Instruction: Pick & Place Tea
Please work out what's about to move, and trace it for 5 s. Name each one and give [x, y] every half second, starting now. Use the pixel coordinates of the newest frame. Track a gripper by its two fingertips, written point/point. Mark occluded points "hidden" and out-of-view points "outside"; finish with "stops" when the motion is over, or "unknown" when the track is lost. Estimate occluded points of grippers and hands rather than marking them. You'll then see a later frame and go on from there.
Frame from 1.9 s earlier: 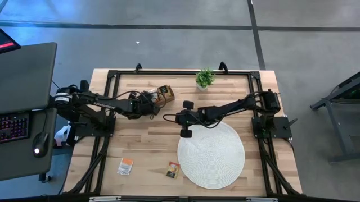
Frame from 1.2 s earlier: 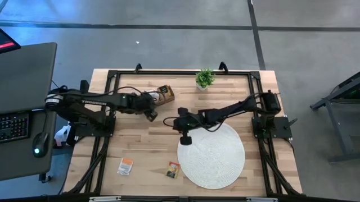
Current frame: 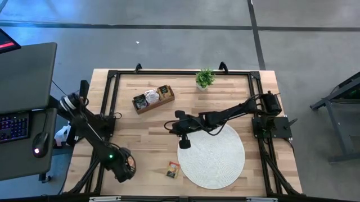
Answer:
white and orange tea packet: [125, 166] [127, 166] hidden hidden hidden hidden hidden hidden [179, 93] [178, 97] [169, 103]
robot's left gripper: [118, 169]/[124, 173] [130, 159]/[133, 162] [151, 140]/[151, 141] [163, 125]/[163, 125] [163, 121]/[163, 122] [164, 120]/[164, 120] [164, 119]/[164, 120] [163, 117]/[164, 123] [145, 105]/[148, 111] [150, 104]/[154, 108] [164, 105]/[166, 110]
robot's right gripper: [170, 133]/[170, 133] [169, 131]/[169, 131] [169, 131]/[169, 131] [169, 120]/[169, 119] [170, 118]/[171, 114] [169, 119]/[170, 115] [169, 117]/[169, 116] [172, 115]/[172, 115] [180, 91]/[180, 91] [187, 95]/[187, 94] [172, 101]/[172, 101]

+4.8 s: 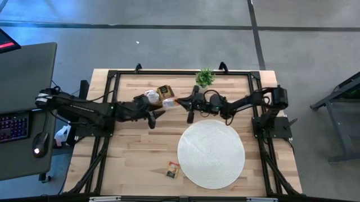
white and orange tea packet: [170, 103] [168, 103] [160, 102] [153, 97] [154, 97] [152, 97] hidden hidden hidden hidden [148, 97]
robot's left gripper: [162, 107]/[165, 111] [164, 105]/[166, 109] [164, 107]/[164, 108] [149, 96]/[149, 96] [151, 99]/[151, 99] [148, 98]/[148, 98] [147, 100]/[147, 100] [146, 97]/[147, 100] [141, 101]/[142, 105] [148, 107]/[150, 110] [150, 116]/[152, 120]
robot's right gripper: [176, 100]/[176, 100] [171, 101]/[171, 101] [171, 105]/[171, 103] [177, 116]/[177, 113] [179, 117]/[179, 115] [179, 117]/[179, 115] [179, 117]/[179, 115] [179, 117]/[179, 115] [177, 130]/[177, 128] [174, 151]/[172, 146] [173, 172]/[169, 167]

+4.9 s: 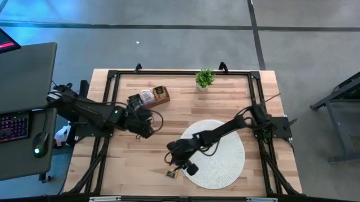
yellow and red tea packet: [173, 170] [168, 145] [164, 119] [159, 94] [158, 90] [157, 89] [158, 92] stops
robot's left gripper: [149, 114]/[152, 118] [148, 120]/[150, 124] [148, 120]/[150, 124] [147, 115]/[149, 119] [146, 113]/[149, 117] [146, 113]/[149, 117] [146, 113]/[149, 117] [145, 112]/[147, 116] [131, 104]/[133, 108] [141, 109]/[141, 114] [146, 107]/[146, 111]
robot's right gripper: [174, 171]/[170, 166] [173, 169]/[170, 165] [166, 152]/[166, 150] [163, 94]/[163, 94] [162, 88]/[162, 88] [160, 88]/[161, 87] [159, 89]/[161, 87] [156, 93]/[157, 91] [193, 94]/[193, 94] [221, 107]/[221, 106] [233, 112]/[233, 111]

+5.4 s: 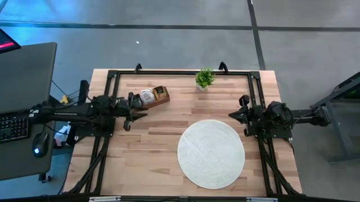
robot's left gripper: [148, 110]/[148, 114] [139, 105]/[139, 110] [144, 110]/[144, 114] stops

